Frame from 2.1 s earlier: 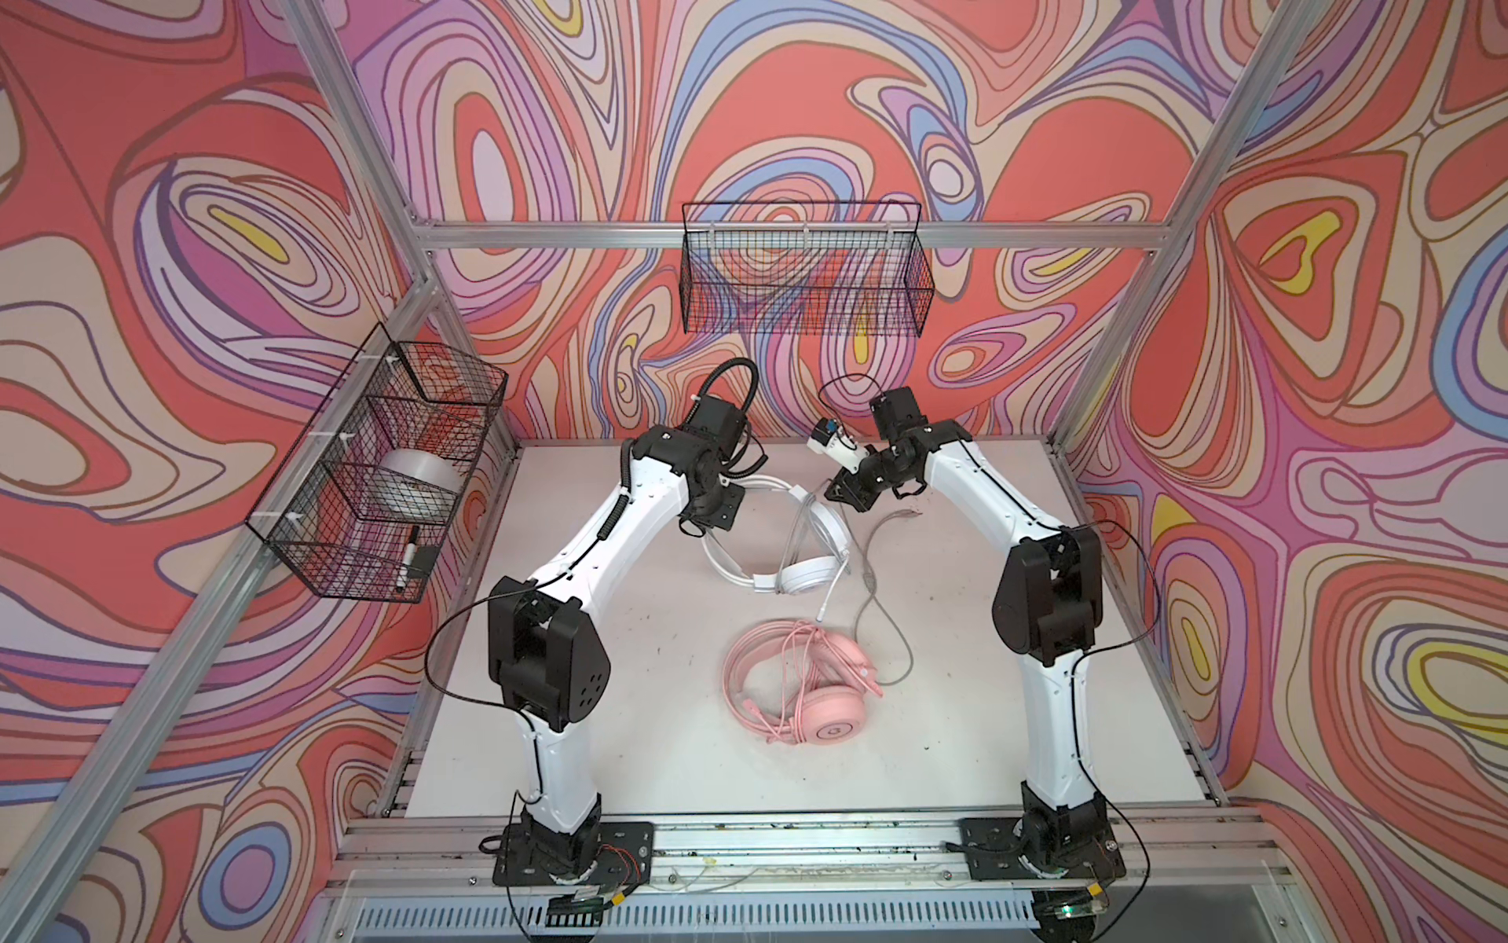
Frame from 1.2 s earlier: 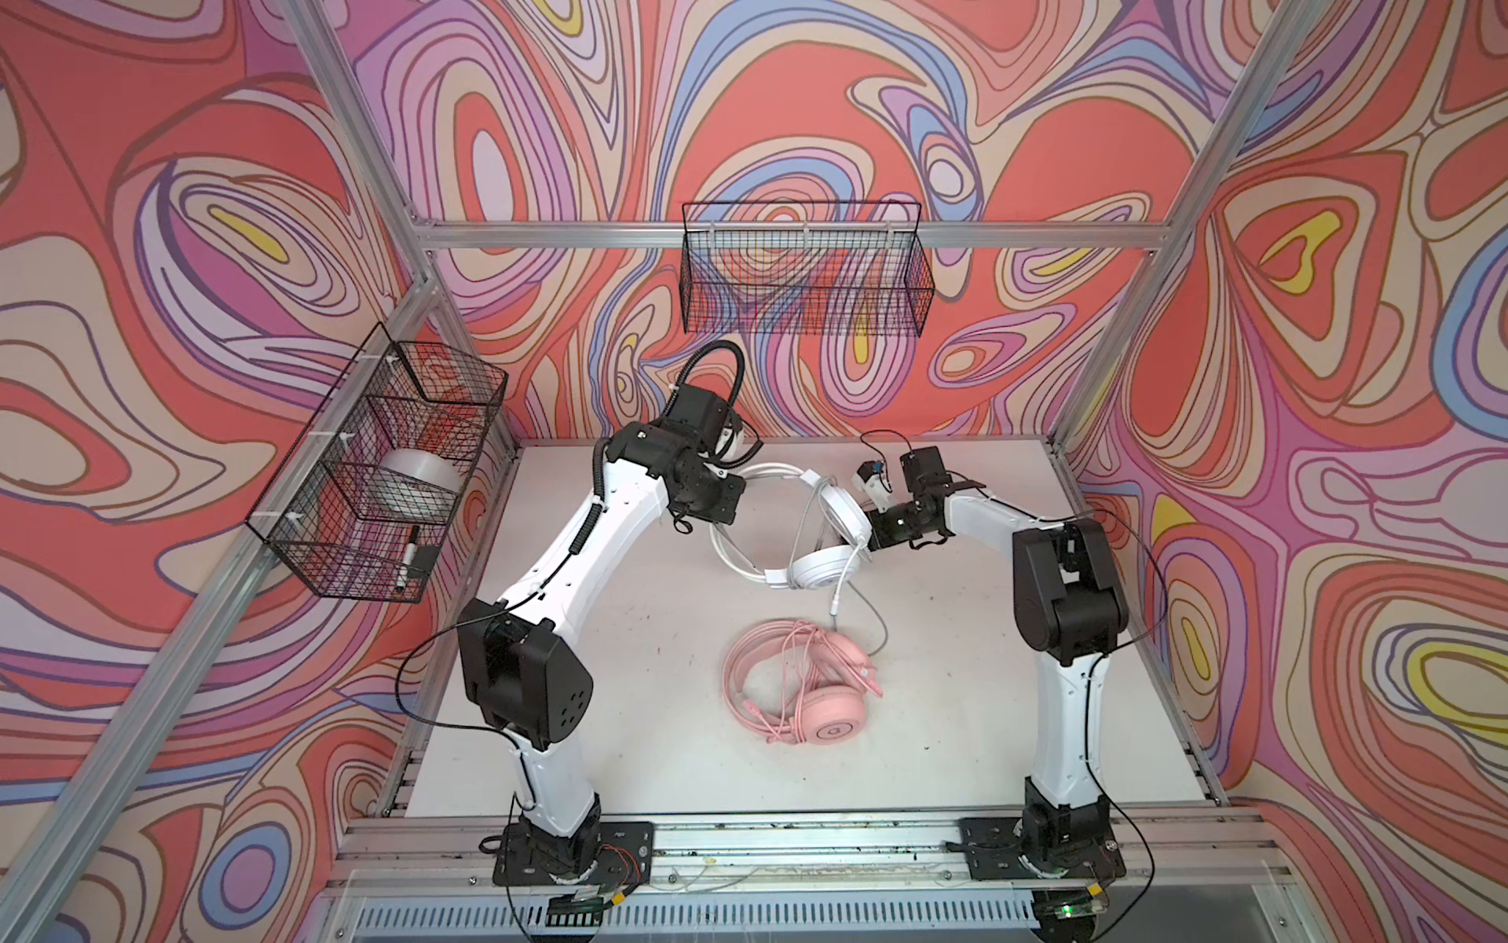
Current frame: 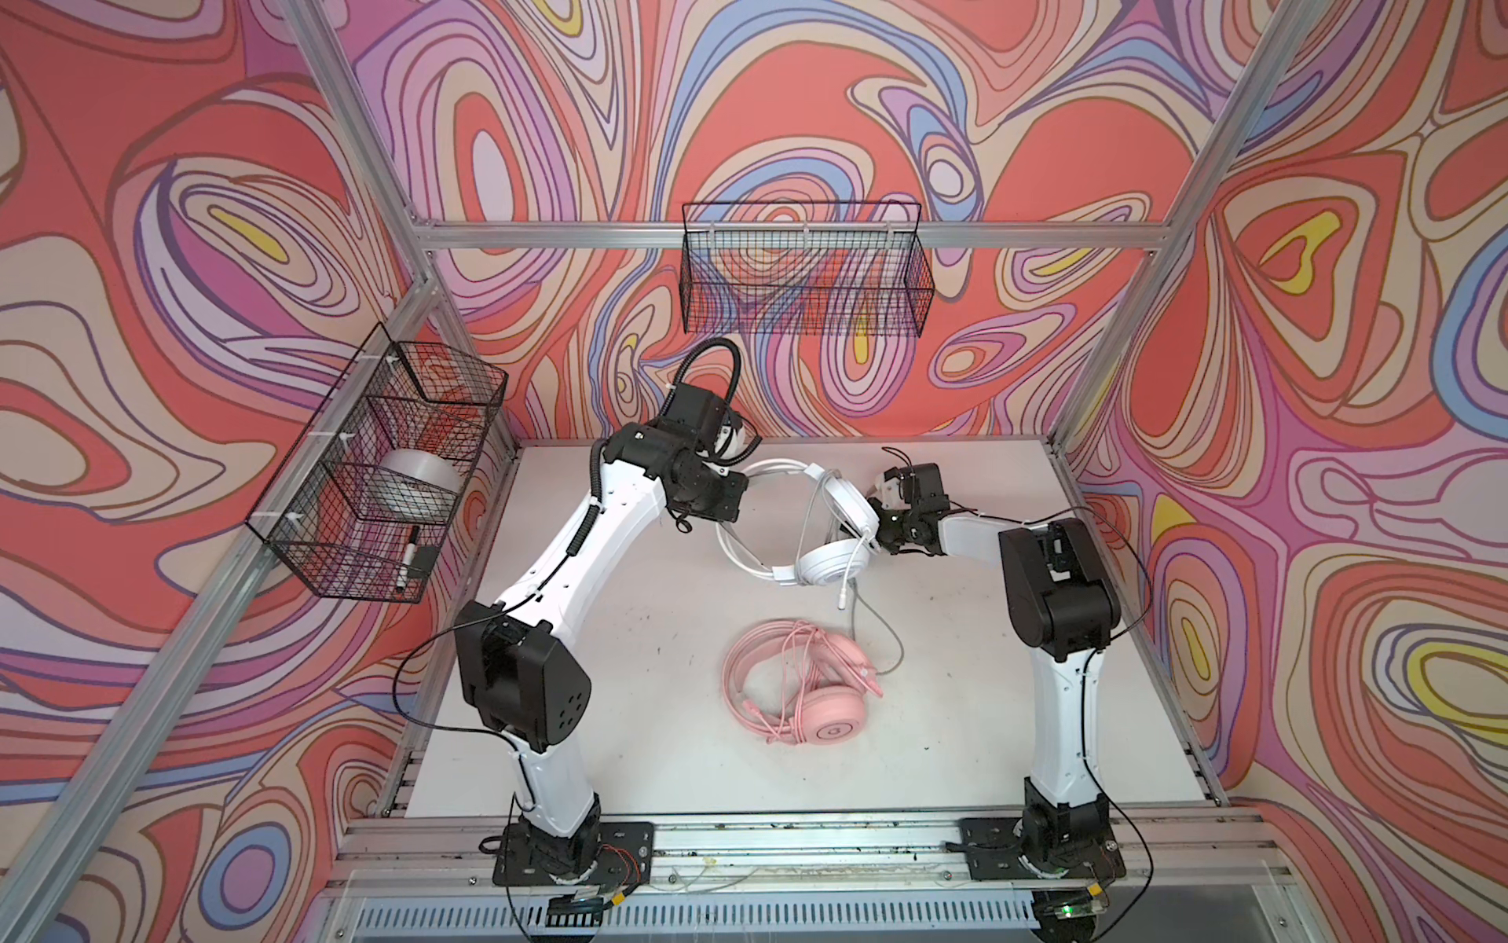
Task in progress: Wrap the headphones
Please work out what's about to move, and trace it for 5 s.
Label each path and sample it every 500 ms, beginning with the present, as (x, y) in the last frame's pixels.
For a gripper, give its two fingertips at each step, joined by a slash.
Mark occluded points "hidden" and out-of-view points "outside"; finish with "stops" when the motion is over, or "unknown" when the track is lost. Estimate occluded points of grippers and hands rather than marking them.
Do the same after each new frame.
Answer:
white headphones with grey cable: (801, 526) (777, 503) (754, 480) (756, 479) (779, 497) (778, 495) (778, 490) (774, 479) (759, 465) (740, 454) (740, 460)
robot's left gripper: (731, 506)/(734, 507) (642, 466)/(644, 465) (642, 469)/(644, 468) (680, 488)/(683, 488) (699, 495)/(701, 495) (700, 496)/(702, 496) (699, 488)/(701, 488) (696, 478)/(698, 478) (666, 465)/(669, 464) (658, 468)/(660, 467) (659, 475)/(661, 475)
robot's right gripper: (843, 527)/(844, 527) (950, 546)/(951, 547) (973, 548)/(995, 556) (898, 522)/(921, 518) (844, 555)/(861, 531) (828, 547)/(842, 520) (820, 539)/(832, 515) (823, 558)/(831, 543) (833, 574)/(841, 562) (842, 573)/(845, 569) (842, 565)/(846, 561)

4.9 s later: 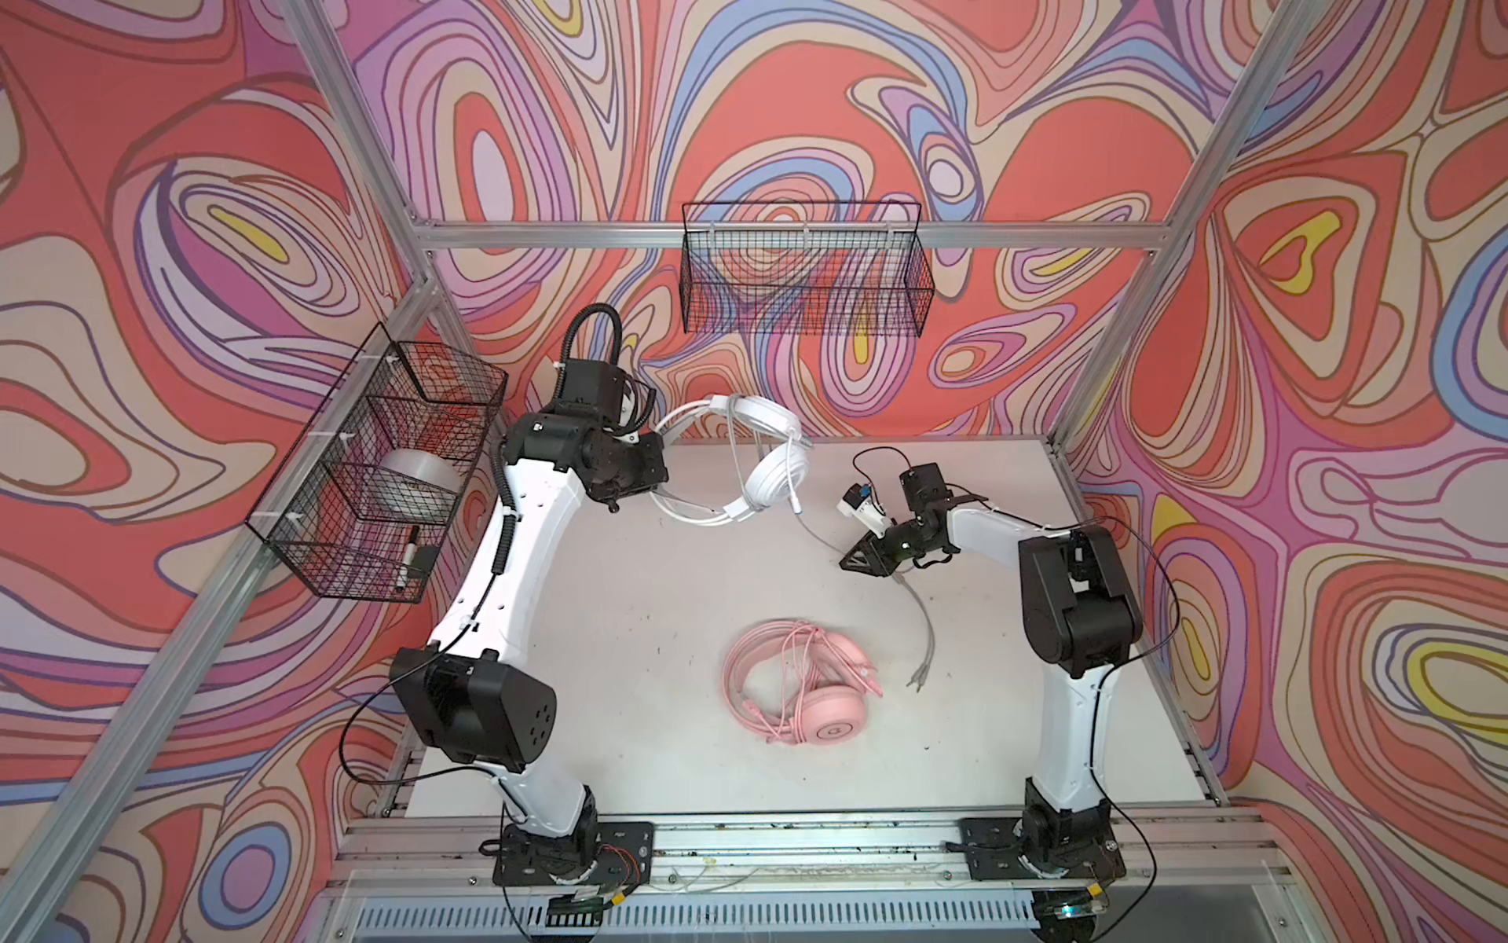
white headphones with grey cable: (740, 460) (739, 456) (743, 449) (766, 478) (770, 496) (778, 519) (782, 531) (785, 540) (784, 539) (782, 525) (784, 515)
robot's left gripper: (659, 476)/(661, 475) (660, 477)/(662, 476) (658, 472)/(660, 471) (688, 500)/(690, 500) (683, 502)/(686, 502) (698, 509)/(700, 509) (697, 511)/(699, 511) (703, 517)/(705, 517) stops
robot's right gripper: (841, 566)/(847, 560) (846, 568)/(846, 567) (845, 562)/(845, 561) (838, 559)/(838, 558) (839, 546)/(839, 545) (824, 492)/(824, 491) (813, 484)/(814, 482) (826, 491)/(830, 487) (839, 529)/(854, 523) (889, 561)/(914, 561) (914, 648)/(943, 654)

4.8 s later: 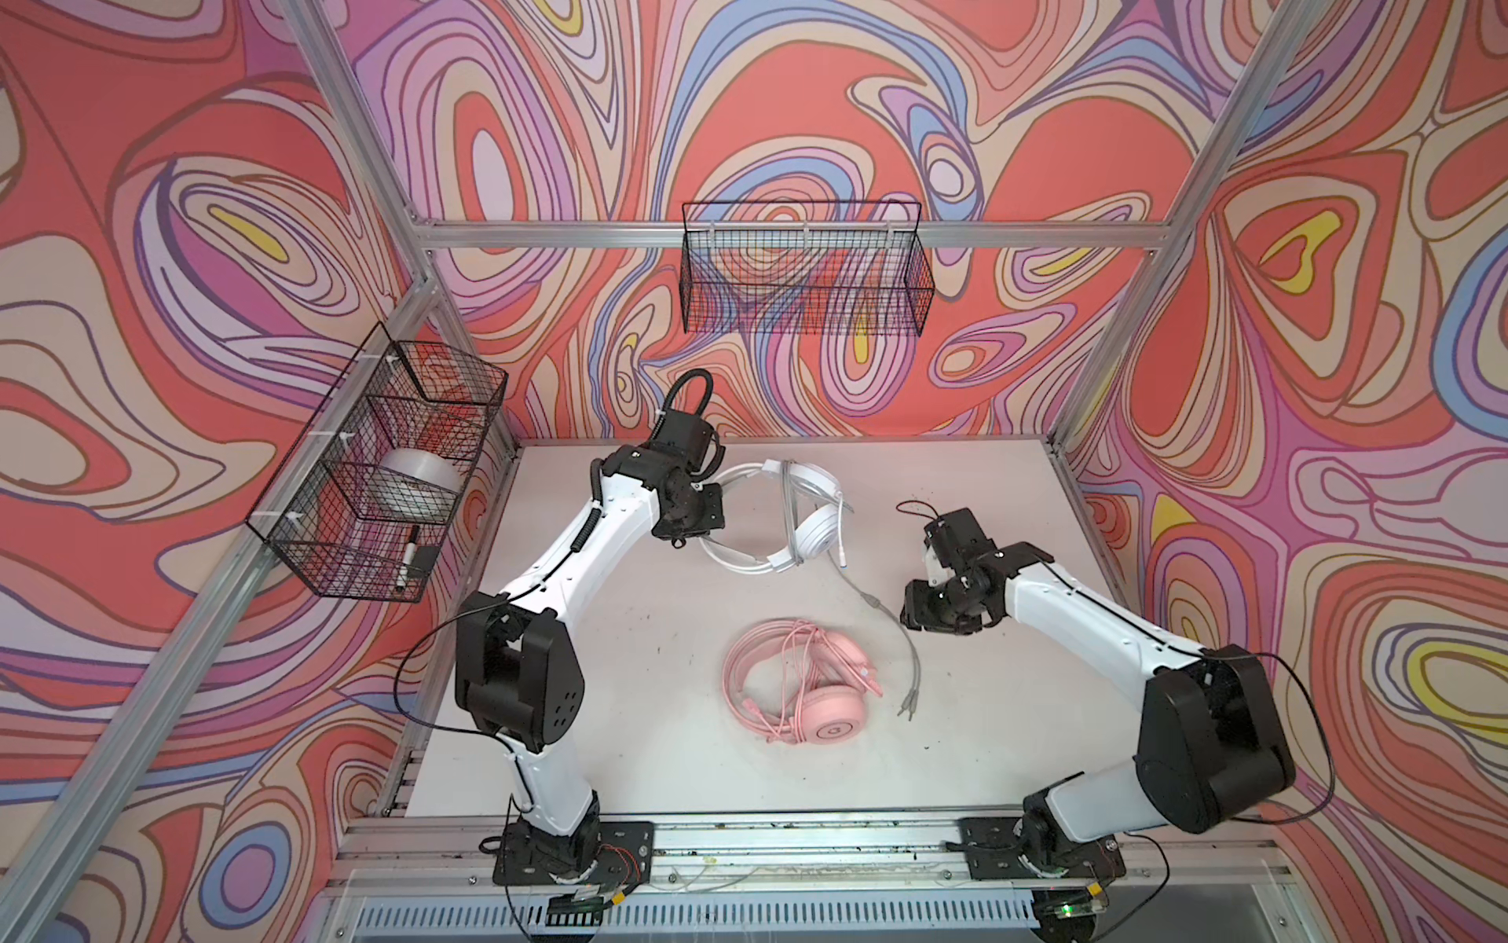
white headphones with grey cable: (785, 516) (783, 513) (782, 512) (782, 510) (784, 505) (785, 504) (777, 510) (775, 515) (786, 529) (794, 535) (790, 555)
robot's left gripper: (705, 525)/(707, 525) (705, 523)/(707, 523) (703, 524)/(706, 524) (703, 522)/(705, 521) (704, 521)/(706, 521) (708, 511)/(711, 510) (699, 519)/(701, 519) (696, 522)/(699, 521) (709, 530)/(711, 530) (716, 531)/(719, 531) (714, 561)/(716, 560)
robot's right gripper: (903, 619)/(931, 622) (906, 669)/(934, 676) (905, 695)/(924, 699) (913, 696)/(922, 699) (907, 653)/(916, 654) (885, 608)/(893, 604) (873, 569)/(880, 564) (877, 513)/(884, 506) (883, 460)/(889, 454) (854, 471)/(860, 468) (840, 541)/(846, 542)

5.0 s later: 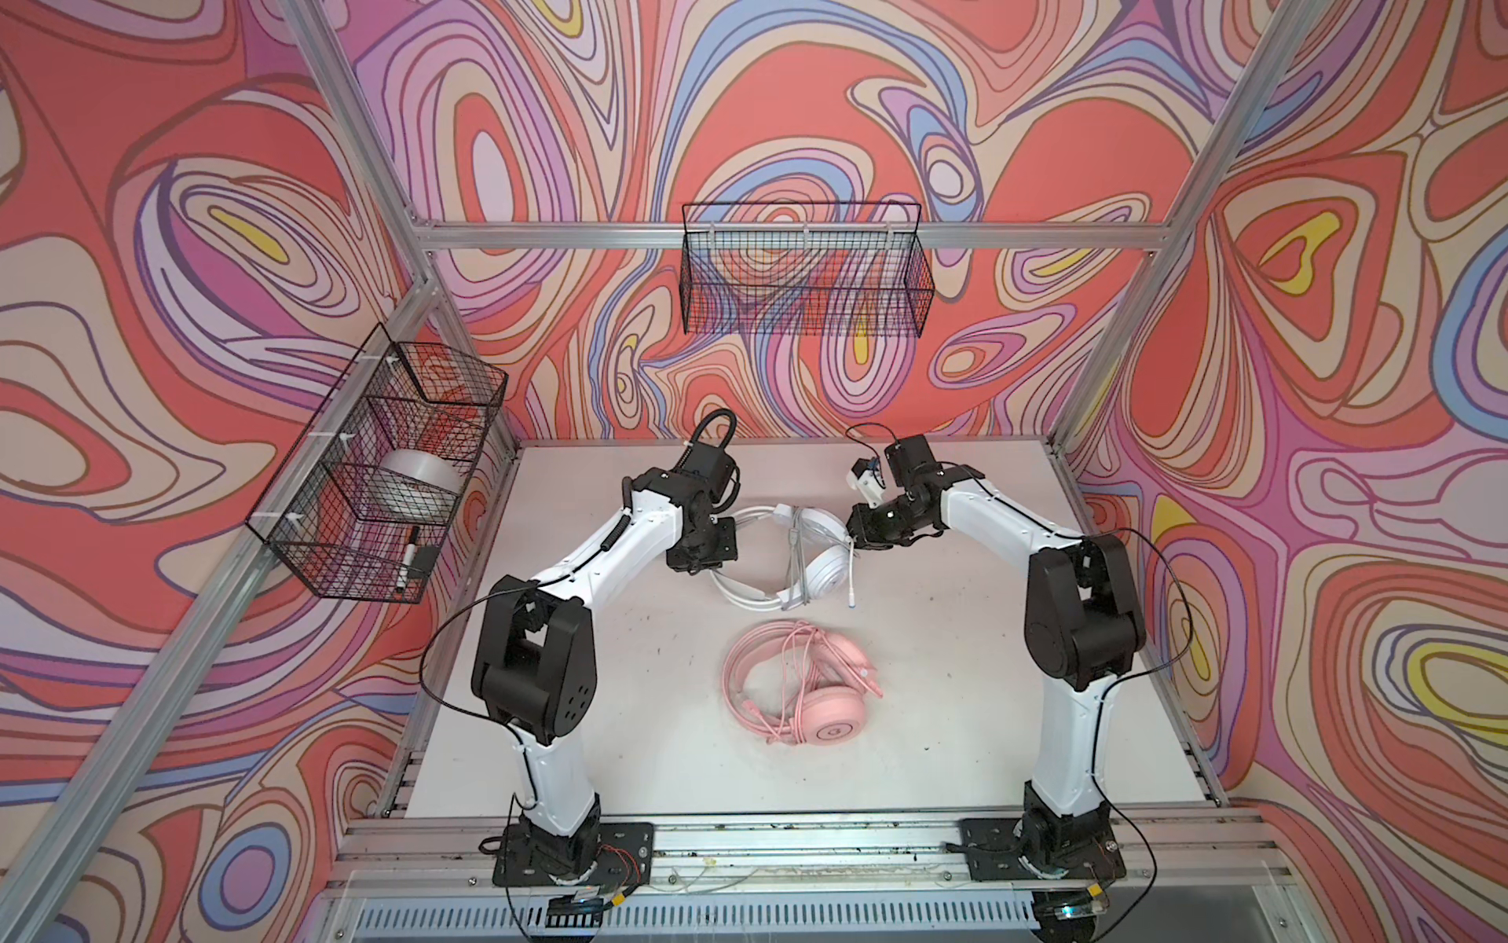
robot's left gripper: (715, 561)/(717, 561) (727, 575)/(729, 574) (729, 579)/(731, 579) (727, 574)/(729, 574) (720, 560)/(728, 559) (710, 562)/(741, 555) (684, 539)/(734, 529) (557, 558)/(620, 542) (533, 611)/(593, 592) (541, 587)/(599, 570) (558, 579)/(616, 569)
robot's right gripper: (840, 542)/(845, 543) (847, 553)/(853, 555) (849, 563)/(855, 566) (855, 558)/(866, 564) (867, 553)/(883, 562) (880, 540)/(900, 549) (911, 516)/(943, 522) (976, 530)/(1042, 535) (974, 564)/(1036, 572) (968, 558)/(1025, 567) (951, 554)/(1004, 557)

